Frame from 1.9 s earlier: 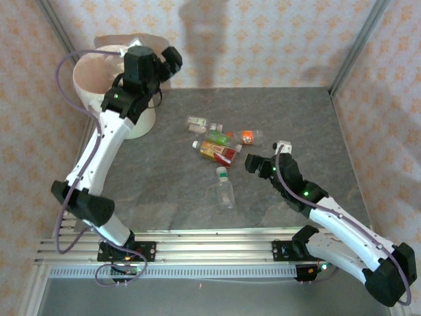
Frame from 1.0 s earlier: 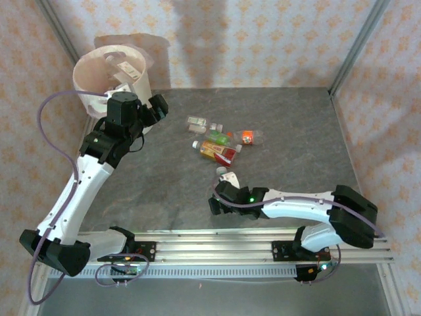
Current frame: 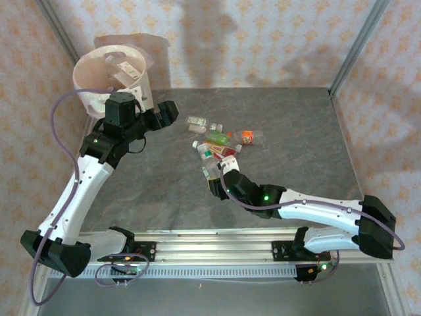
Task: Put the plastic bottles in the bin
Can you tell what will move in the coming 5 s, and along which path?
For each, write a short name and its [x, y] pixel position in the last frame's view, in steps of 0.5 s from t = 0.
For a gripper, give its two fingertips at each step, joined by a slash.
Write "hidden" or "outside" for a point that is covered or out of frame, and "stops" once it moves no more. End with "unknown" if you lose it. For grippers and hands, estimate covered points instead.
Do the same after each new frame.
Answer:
clear bottle with green neck band: [211, 166] [193, 136] [173, 129] [169, 128] [165, 124] [138, 100] [104, 71] [87, 51] hidden hidden hidden
robot's left gripper: [151, 114]/[174, 106] [173, 135]/[190, 132] [170, 136]/[185, 132] [170, 134]/[180, 131] [162, 127]/[174, 123] [131, 99]/[144, 93] [92, 72]/[108, 65] [76, 53]/[93, 50] [77, 56]/[96, 53] [67, 60]/[92, 52] [72, 65]/[94, 46]
robot's right gripper: [213, 179]/[224, 175] [189, 148]/[200, 142] [176, 148]/[186, 141] [170, 149]/[185, 138] [177, 146]/[200, 132] [212, 140]/[239, 135] [228, 135]/[256, 135] [241, 136]/[269, 140] [263, 137]/[289, 147] [287, 146]/[310, 159] [276, 154]/[302, 161]

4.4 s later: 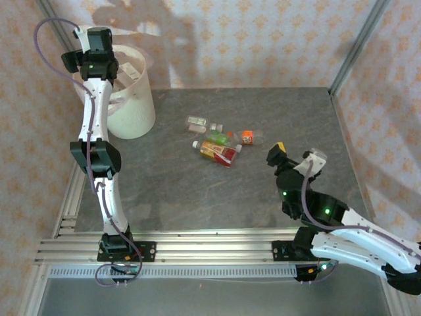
bottle with gold and red label: [216, 153] [216, 153] [216, 153] [216, 153] [216, 153] [215, 152] [216, 153] [217, 155] [221, 148] [220, 139] [212, 136]
robot's left gripper: [66, 59]/[92, 52] [68, 66]/[91, 49] [123, 81]/[142, 64] [135, 118]/[149, 100] [136, 131]/[151, 113] [137, 134]/[153, 117] [139, 135]/[155, 118] [139, 136]/[155, 119] [157, 140]/[171, 124] [185, 135]/[200, 125] [199, 129]/[217, 123]
robot's right gripper: [282, 144]/[306, 156] [283, 154]/[308, 162] [249, 154]/[272, 156] [229, 154]/[249, 147] [219, 152]/[235, 141] [217, 162]/[231, 150] [215, 162]/[228, 152] [216, 162]/[227, 154] [226, 161]/[238, 154] [224, 156]/[237, 150] [209, 151]/[222, 143]

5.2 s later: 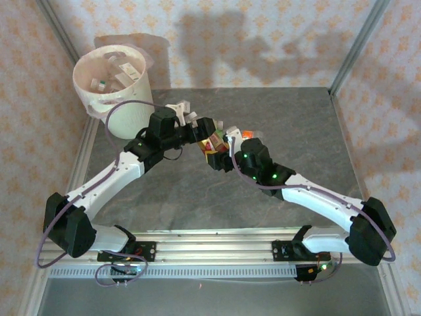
bottle with gold and red label: [209, 136] [190, 118] [171, 101] [147, 83] [101, 60] [100, 69] [99, 78] [99, 86] stops
robot's left gripper: [199, 129]/[215, 124] [204, 132]/[216, 129] [199, 127]/[211, 124] [129, 76]/[145, 69] [81, 55]/[99, 48] [81, 65]/[96, 58] [84, 82]/[99, 76] [78, 83]/[101, 75] [76, 78]/[103, 68] [101, 86]/[124, 76] [104, 87]/[126, 75]
robot's right gripper: [208, 152]/[221, 144] [209, 149]/[222, 142] [204, 153]/[223, 141] [220, 140]/[243, 132] [230, 138]/[255, 134] [232, 140]/[257, 137] stops

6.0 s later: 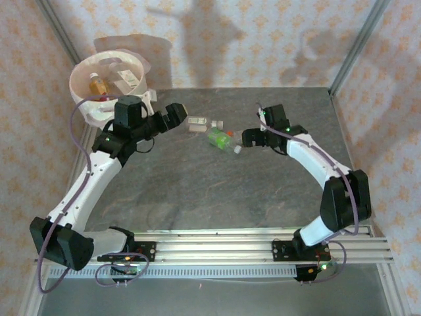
bottle with orange cap and label: [247, 137] [246, 136] [245, 135] [249, 131] [255, 127] [249, 123] [234, 122] [220, 122] [217, 121] [191, 99] [143, 66]
robot's left gripper: [167, 119]/[185, 110] [158, 126]/[176, 115] [156, 135]/[174, 124] [156, 136]/[175, 125] [163, 139]/[179, 126] [184, 135]/[199, 125] [213, 122]/[227, 117] [219, 118]/[228, 115] [222, 125]/[229, 123] [206, 111]/[215, 109] [128, 61]/[145, 56]
robot's right gripper: [247, 138]/[269, 136] [248, 147]/[260, 133] [250, 148]/[257, 134] [252, 151]/[259, 140] [256, 148]/[266, 138] [251, 141]/[264, 133] [224, 149]/[234, 140] [213, 146]/[221, 139] [212, 144]/[219, 136] [214, 142]/[229, 128] [233, 125]/[256, 117]

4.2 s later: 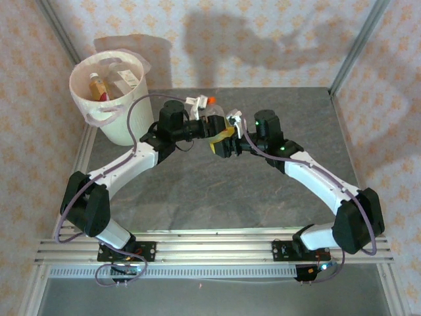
bottle with orange cap and label: [217, 120] [174, 84] [121, 55] [113, 72] [116, 88] [116, 91] hidden hidden [116, 91] stops
robot's left gripper: [222, 124]/[228, 122] [181, 91]/[193, 88] [107, 53]/[124, 48] [93, 68]/[110, 68] [99, 73]/[121, 75] [104, 69]/[130, 68] [124, 68]/[149, 62] [137, 94]/[157, 85] [124, 112]/[146, 103] [128, 118]/[149, 109] [151, 127]/[168, 116]
robot's right gripper: [211, 144]/[221, 134] [222, 132]/[241, 119] [236, 123]/[260, 116] [240, 124]/[265, 118] [241, 126]/[266, 120] [246, 125]/[271, 121] [236, 142]/[258, 136] [227, 151]/[243, 140] [221, 149]/[235, 139] [218, 150]/[228, 144] [226, 145]/[236, 141]

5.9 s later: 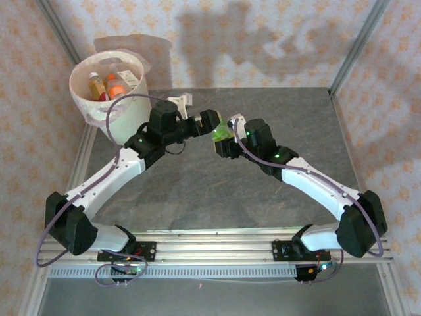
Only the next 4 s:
bottle with bright green label: [222, 133] [216, 133] [214, 131] [213, 134] [204, 140] [194, 146] [199, 165] [196, 189] [191, 197]
robot's left gripper: [202, 122]/[219, 116] [199, 124]/[217, 117] [208, 123]/[220, 119] [206, 122]/[217, 117] [195, 118]/[207, 113] [166, 95]/[181, 91] [117, 56]/[135, 47] [145, 133]/[165, 120] [139, 152]/[158, 137]
robot's right gripper: [216, 143]/[227, 138] [211, 142]/[221, 137] [207, 143]/[219, 136] [210, 148]/[227, 135] [222, 138]/[244, 126] [234, 128]/[260, 122] [239, 126]/[265, 122] [204, 185]/[220, 171] [195, 214]/[206, 194]

